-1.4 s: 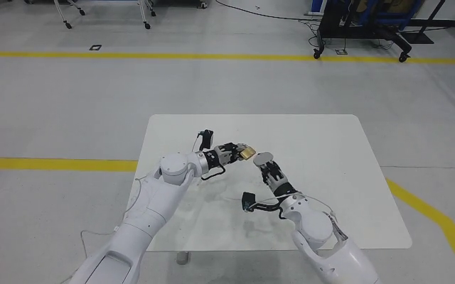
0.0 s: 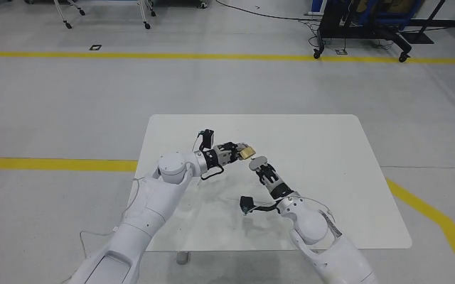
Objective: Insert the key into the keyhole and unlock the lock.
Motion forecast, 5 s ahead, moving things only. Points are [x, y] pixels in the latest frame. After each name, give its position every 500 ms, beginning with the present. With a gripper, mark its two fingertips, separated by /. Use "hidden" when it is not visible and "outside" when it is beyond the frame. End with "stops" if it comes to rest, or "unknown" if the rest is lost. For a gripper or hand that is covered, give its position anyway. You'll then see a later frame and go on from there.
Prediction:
robot's right gripper: [253, 159]/[253, 159] [252, 158]/[252, 157] [253, 157]/[253, 156] [253, 157]/[253, 157] [255, 159]/[254, 155] [256, 160]/[255, 153] [257, 164]/[255, 153] [261, 169]/[260, 160] [257, 162]/[257, 162] [257, 161]/[257, 160] [262, 174]/[261, 150]

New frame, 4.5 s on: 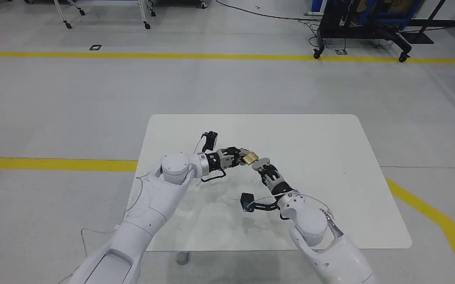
brass padlock: [249, 156] [245, 151] [245, 148] [244, 148] [243, 149] [242, 150] [243, 151] [245, 149] [248, 148] [248, 155] [254, 172]
small metal key: [255, 163] [251, 157] [251, 154] [249, 154] [248, 156] [248, 157] [249, 158] [251, 156] [256, 154] [255, 162] [261, 179]
robot's left gripper: [251, 153]/[251, 152] [246, 147]/[246, 146] [246, 143]/[246, 143] [245, 143]/[245, 143] [244, 144]/[244, 144] [245, 145]/[245, 145] [245, 146]/[245, 145] [247, 144]/[247, 144] [248, 140]/[248, 140] [248, 151]/[248, 151] [259, 180]/[263, 178]
robot's right gripper: [257, 161]/[257, 160] [262, 174]/[261, 150] [263, 188]/[282, 146] [257, 191]/[275, 148] [244, 169]/[251, 153] [244, 169]/[251, 153] [247, 159]/[247, 159] [249, 156]/[249, 156] [256, 153]/[256, 153] [270, 171]/[287, 139] [279, 172]/[297, 136]

